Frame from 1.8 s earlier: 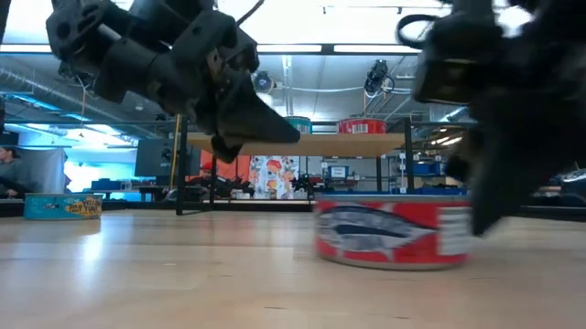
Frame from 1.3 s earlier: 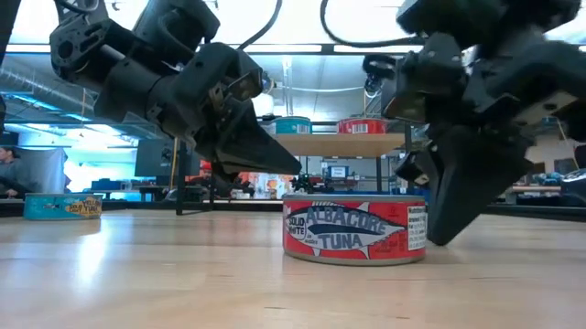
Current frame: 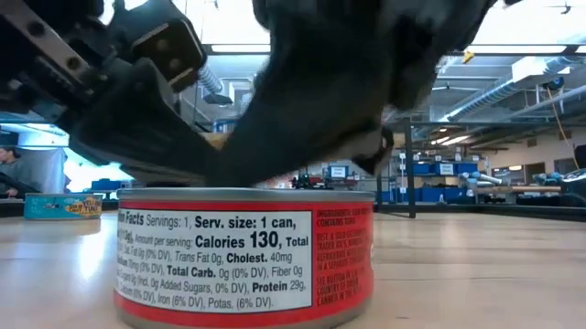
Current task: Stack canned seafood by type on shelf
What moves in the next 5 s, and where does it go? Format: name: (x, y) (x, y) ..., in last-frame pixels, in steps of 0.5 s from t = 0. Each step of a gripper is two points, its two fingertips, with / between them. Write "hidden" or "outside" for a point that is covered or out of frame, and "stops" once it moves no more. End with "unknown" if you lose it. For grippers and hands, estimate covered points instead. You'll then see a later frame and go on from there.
red albacore tuna can: (244, 260) (288, 231) (310, 224) (326, 221) (338, 212) (332, 184) (325, 185) (318, 186) (313, 186) (311, 186) (305, 186)
robot's left gripper: (232, 178)/(232, 178) (265, 158)/(265, 158) (288, 187)/(288, 187) (301, 206)/(301, 206) (330, 210)/(330, 210) (327, 215)/(327, 215) (321, 222)/(321, 222) (319, 222)/(319, 222) (297, 213)/(297, 213) (291, 170)/(291, 170) (237, 158)/(237, 158)
robot's right gripper: (219, 182)/(220, 183) (283, 213)/(284, 214) (306, 151)/(306, 152) (372, 218)/(372, 217) (362, 219)/(363, 219) (347, 149)/(347, 149) (330, 141)/(331, 141) (330, 141)/(331, 142) (332, 133)/(336, 139) (326, 98)/(333, 113) (337, 71)/(324, 104)

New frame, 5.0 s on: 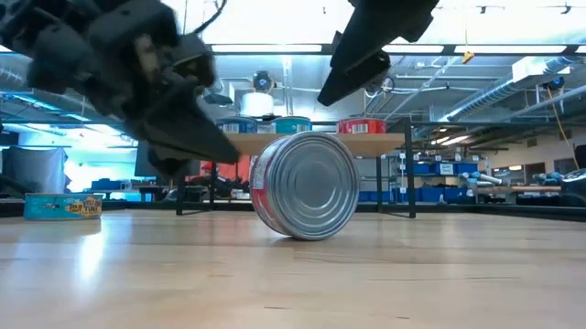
red albacore tuna can: (305, 186) (300, 186) (301, 186) (302, 186) (317, 145) (344, 92) (362, 84) (364, 95) (363, 104) stops
robot's left gripper: (237, 158)/(237, 158) (235, 126)/(235, 126) (245, 122)/(245, 122) (246, 117)/(246, 117) (247, 117)/(247, 117) (254, 121)/(254, 120) (255, 121)/(255, 121) stops
robot's right gripper: (337, 71)/(324, 104) (317, 116)/(300, 134) (320, 125)/(297, 135) (316, 150)/(294, 159) (314, 129)/(305, 135) (343, 68)/(342, 68) (364, 80)/(364, 72) (360, 91)/(360, 85) (362, 98)/(361, 93) (362, 101)/(361, 97) (367, 107)/(367, 104)

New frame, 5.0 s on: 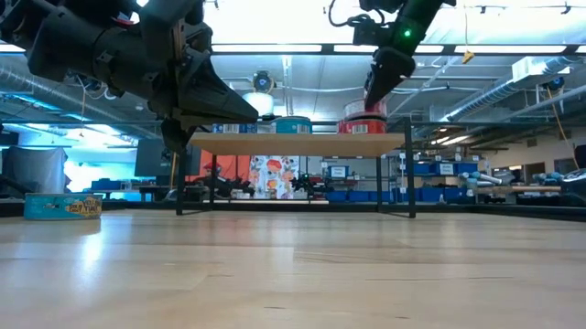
teal yellowfin tuna can: (63, 207) (63, 207) (63, 207) (63, 207) (63, 207) (63, 207) (76, 207) (130, 208) (185, 212) (190, 214) (201, 215)
robot's left gripper: (257, 117)/(257, 117) (257, 117)/(257, 117) (251, 117)/(251, 117) (271, 101)/(271, 101) (203, 136)/(203, 136) (137, 162)/(137, 162) (79, 193)/(79, 193) (146, 199)/(146, 199) (225, 190)/(225, 190) (150, 188)/(150, 188) (161, 222)/(161, 222)
robot's right gripper: (367, 107)/(367, 104) (364, 107)/(367, 104) (370, 45)/(371, 48) (418, 54)/(417, 55) (462, 52)/(461, 52) (447, 64)/(447, 64) (434, 68)/(434, 69) (435, 69)/(435, 69) (430, 66)/(430, 67) (431, 62)/(431, 63) (432, 61)/(432, 62)

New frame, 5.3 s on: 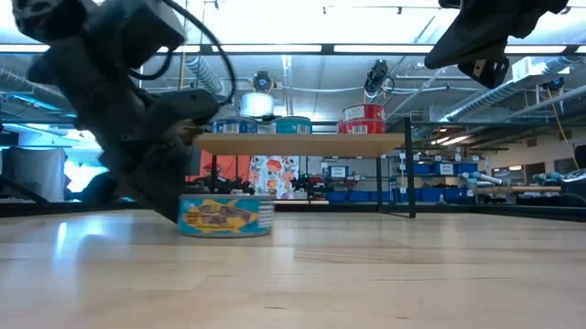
teal yellowfin tuna can: (225, 216) (244, 217) (272, 218) (309, 217) (331, 217) (353, 216) (354, 216) (349, 194) (345, 190) stops
robot's left gripper: (193, 226)/(193, 226) (196, 187)/(196, 187) (217, 218)/(217, 217) (273, 233)/(273, 233) (274, 172)/(274, 172) (328, 183)/(328, 183) (339, 207)/(339, 207) (337, 211)/(337, 211) (337, 214)/(337, 214) (338, 215)/(338, 215) (295, 218)/(297, 218)
robot's right gripper: (428, 65)/(428, 66) (420, 62)/(420, 63) (419, 78)/(419, 80) (401, 129)/(403, 146) (385, 178)/(384, 182) (396, 194)/(396, 194) (386, 213)/(386, 213) (365, 171)/(365, 172) (350, 149)/(350, 149) (341, 145)/(342, 146) (342, 146)/(343, 146)

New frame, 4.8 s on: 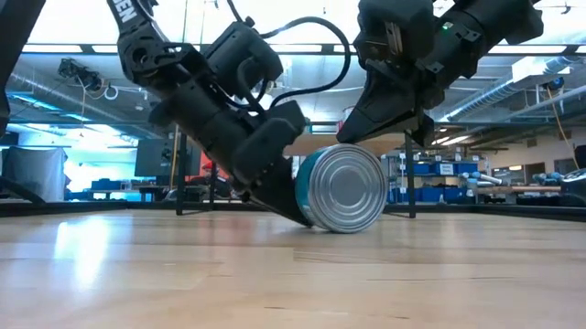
teal yellowfin tuna can: (342, 188) (342, 188) (342, 188) (338, 188) (338, 188) (338, 188) (337, 181) (333, 170) (310, 115) (298, 104) (292, 98)
robot's left gripper: (314, 224)/(315, 224) (298, 155)/(303, 144) (291, 146)/(306, 119) (308, 153)/(330, 126) (310, 166)/(333, 149) (311, 171)/(331, 159) (313, 171)/(324, 165) (311, 149)/(318, 148) (294, 69)/(300, 74) (275, 67)/(280, 74) (279, 92)/(283, 99)
robot's right gripper: (342, 145)/(343, 146) (342, 146)/(343, 147) (342, 146)/(342, 147) (337, 145)/(337, 146) (337, 145)/(337, 146) (336, 145)/(337, 146) (336, 144)/(337, 145) (334, 96)/(334, 97) (375, 68)/(376, 69) (395, 58)/(395, 59) (395, 60)/(395, 61)

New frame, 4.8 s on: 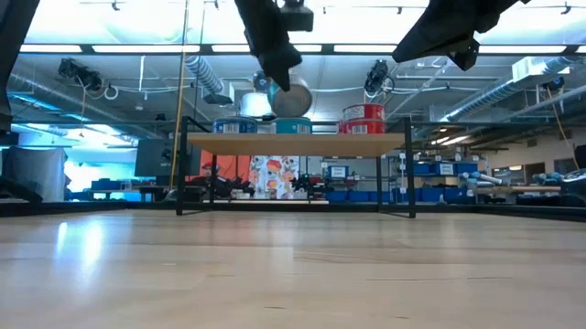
teal yellowfin tuna can: (290, 97) (295, 99) (299, 103) (296, 110) stops
robot's left gripper: (282, 81)/(287, 88) (280, 95)/(285, 102) (284, 99)/(289, 106) (280, 105)/(288, 112) (278, 87)/(287, 91) (324, 64)/(326, 64) (335, 45)/(336, 45) (294, 38)/(294, 37) (274, 37)/(274, 37) (260, 32)/(260, 32) (267, 56)/(267, 56)
robot's right gripper: (395, 59)/(396, 60) (394, 61)/(395, 62) (394, 61)/(394, 62) (394, 61)/(394, 62) (394, 61)/(394, 62) (442, 44)/(441, 46) outside outside outside (477, 205)/(477, 205) (514, 146)/(513, 146)

